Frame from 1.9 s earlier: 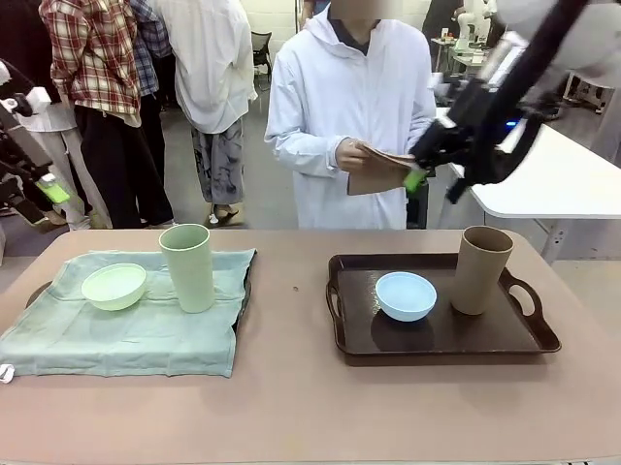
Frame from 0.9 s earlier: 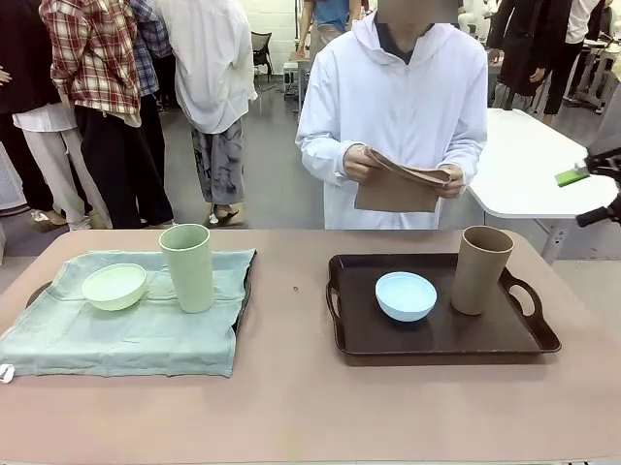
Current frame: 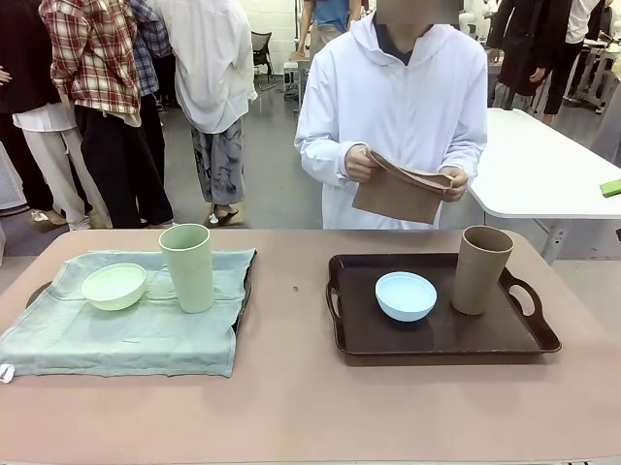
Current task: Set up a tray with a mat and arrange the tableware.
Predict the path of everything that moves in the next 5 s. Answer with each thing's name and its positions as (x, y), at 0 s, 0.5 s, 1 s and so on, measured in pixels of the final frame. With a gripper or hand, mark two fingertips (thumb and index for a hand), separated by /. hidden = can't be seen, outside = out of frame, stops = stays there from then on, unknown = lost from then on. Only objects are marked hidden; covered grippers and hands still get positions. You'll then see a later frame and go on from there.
tan cloth mat: (401, 188) (371, 197) (374, 192) (375, 191) (372, 194) (374, 197) (380, 197) (380, 193) (380, 191) (379, 193) (374, 189)
hand on the left: (372, 151)/(379, 166) (375, 151)/(376, 162) (375, 147)/(376, 156) (374, 146)/(374, 154) (373, 148)/(372, 155) (364, 149)/(363, 158) (342, 151)/(343, 160) (320, 151)/(321, 159) (303, 150)/(305, 159) (306, 144)/(309, 154) (309, 120)/(311, 128)
hand on the right: (442, 172)/(440, 186) (418, 159)/(420, 166) (393, 148)/(394, 159) (380, 145)/(380, 157) (380, 147)/(377, 158) (391, 150)/(389, 159) (416, 153)/(416, 161) (440, 151)/(441, 161) (459, 150)/(461, 161) (456, 156)/(456, 166) (444, 189)/(443, 199)
robot's left gripper: outside outside outside outside (52, 130)/(36, 157) (152, 173)/(123, 190) (218, 208)/(186, 221) (237, 214)/(205, 228) (241, 215)/(209, 228) (314, 206)/(273, 206) (344, 229)/(307, 223)
robot's right gripper: (619, 237)/(602, 194) (619, 236)/(601, 194) (619, 236)/(601, 194) outside/(604, 190) outside/(601, 170) (617, 224)/(590, 229) outside/(612, 247) (607, 237)/(601, 245) (611, 236)/(605, 243) (587, 217)/(592, 231) (555, 218)/(564, 234)

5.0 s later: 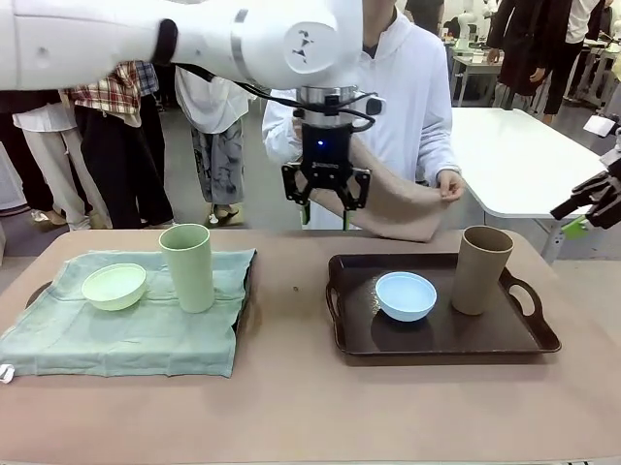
tan cloth mat: (374, 189) (364, 199) (369, 199) (374, 199) (374, 199) (374, 199) (378, 197) (379, 198) (378, 201) stops
hand on the left: (309, 120)/(311, 128) (330, 117)/(335, 126) (361, 122)/(365, 132) (371, 131)/(372, 140) (371, 136)/(372, 144) (370, 136)/(371, 144) (373, 132)/(373, 142) (373, 137)/(373, 146) (369, 145)/(370, 154) (366, 148)/(367, 158) (353, 151)/(355, 160)
hand on the right: (444, 189)/(443, 199) (408, 166)/(406, 178) (386, 129)/(384, 139) (387, 134)/(385, 143) (390, 136)/(389, 145) (390, 135)/(389, 144) (398, 128)/(397, 137) (397, 134)/(397, 144) (395, 145)/(395, 155) (401, 150)/(401, 161) (417, 153)/(418, 162)
robot's left gripper: (344, 229)/(307, 223) (359, 235)/(324, 230) (365, 235)/(329, 231) (389, 247)/(353, 243) (395, 264)/(362, 261) (394, 266)/(361, 263) (389, 270)/(356, 268) (390, 279)/(358, 276) (392, 285)/(359, 281) (377, 291)/(376, 290) (377, 292)/(373, 292)
robot's right gripper: (555, 218)/(564, 234) (541, 215)/(553, 233) (531, 214)/(549, 236) (513, 238)/(540, 263) (492, 243)/(520, 266) (482, 246)/(510, 268) (478, 250)/(507, 272) (468, 262)/(497, 284) (456, 270)/(484, 291) (461, 281)/(462, 282) (458, 274)/(473, 285)

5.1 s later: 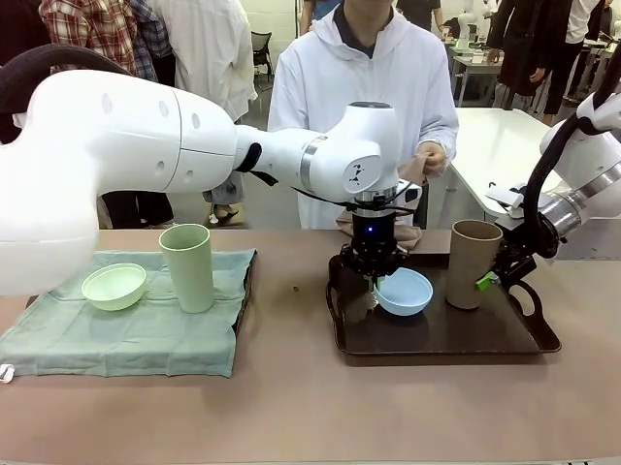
light blue bowl: (403, 292) (400, 291) (417, 234) (422, 210) (421, 215) stops
tall brown cup: (473, 264) (473, 262) (509, 210) (529, 189) (526, 191) (528, 190) (528, 190) (528, 190) (528, 190) (528, 190) (526, 194)
tan cloth mat: (379, 202) (385, 196) (386, 172) (389, 155) (398, 173) (419, 226) (446, 259) (447, 297) (447, 325) (446, 322) (444, 319)
hand on the left: (350, 151)/(352, 161) (327, 146)/(330, 156) (307, 115)/(311, 126) (299, 87)/(305, 98) (312, 114)/(315, 125) (330, 195)/(329, 204) (341, 251)/(344, 262) (344, 308)/(347, 326) (341, 310)/(331, 332) (332, 255)/(327, 269) (331, 243)/(327, 252)
hand on the right: (421, 154)/(422, 162) (441, 150)/(446, 159) (473, 114)/(469, 123) (491, 83)/(482, 93) (503, 108)/(496, 117) (525, 188)/(521, 198) (573, 251)/(570, 266) (585, 308)/(590, 323) (552, 316)/(572, 327) (496, 256)/(509, 263) (476, 243)/(487, 245)
robot's left gripper: (376, 291)/(374, 290) (373, 289)/(371, 288) (389, 233)/(387, 233) (389, 209)/(386, 209) stops
robot's right gripper: (462, 280)/(464, 282) (458, 266)/(478, 283) (487, 211)/(509, 232) (507, 199)/(530, 223) stops

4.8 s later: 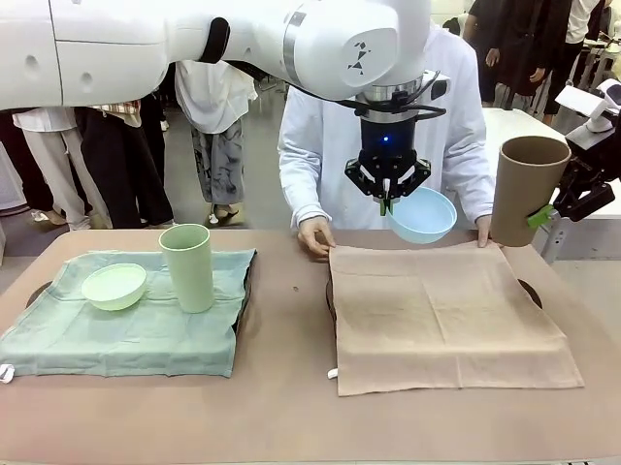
light blue bowl: (421, 215) (415, 221) (409, 227) (404, 232) (394, 265) (395, 268) (392, 284) stops
tall brown cup: (528, 190) (522, 201) (517, 212) (511, 224) (493, 253) (491, 256) (485, 273) stops
hand on the left: (333, 244)/(329, 253) (328, 242)/(324, 252) (324, 240)/(319, 251) (319, 238)/(313, 250) (322, 240)/(316, 252) (310, 238)/(305, 250) (294, 234)/(288, 247) stops
hand on the right: (482, 244)/(495, 245) (466, 241)/(476, 246) (450, 238)/(458, 246) (434, 235)/(440, 247) (434, 238)/(439, 250) (425, 237)/(430, 249) (405, 232)/(410, 244) (401, 231)/(407, 243) stops
robot's left gripper: (389, 213)/(386, 213) (389, 213)/(386, 213) (389, 213)/(386, 213) (376, 232)/(373, 232) (366, 268)/(364, 268) (368, 270)/(365, 270) (365, 284)/(363, 284) (376, 282)/(355, 282) (382, 266)/(338, 266) (367, 239)/(322, 235) (346, 198)/(298, 194)
robot's right gripper: (505, 200)/(527, 223) (505, 200)/(527, 223) (505, 200)/(527, 223) (492, 229)/(514, 252) (474, 258)/(494, 281) (472, 261)/(493, 284) (468, 275)/(489, 297) (469, 273)/(492, 298) (501, 252)/(521, 280) (528, 244)/(535, 259) (577, 196)/(553, 206)

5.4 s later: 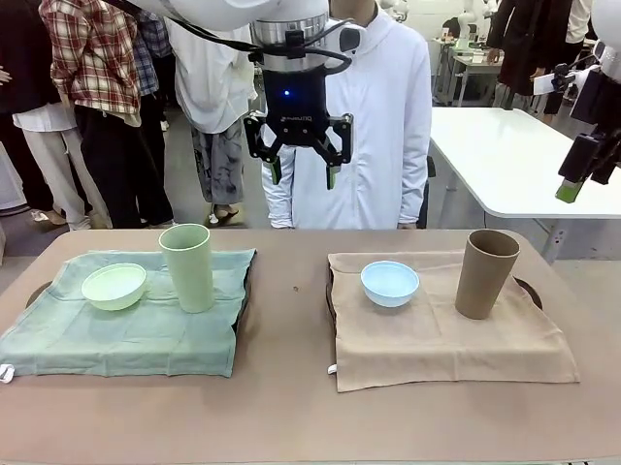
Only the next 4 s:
robot's left gripper: (329, 185)/(280, 181) (336, 192)/(287, 188) (336, 191)/(286, 187) (273, 156)/(224, 165) (136, 133)/(95, 159) (34, 141)/(13, 181) (23, 159)/(14, 204) (20, 163)/(13, 209) (20, 166)/(13, 211)
robot's right gripper: (597, 183)/(564, 200) (598, 185)/(566, 201) (597, 185)/(565, 201) (615, 193)/(582, 207) outside/(614, 212) outside outside outside outside

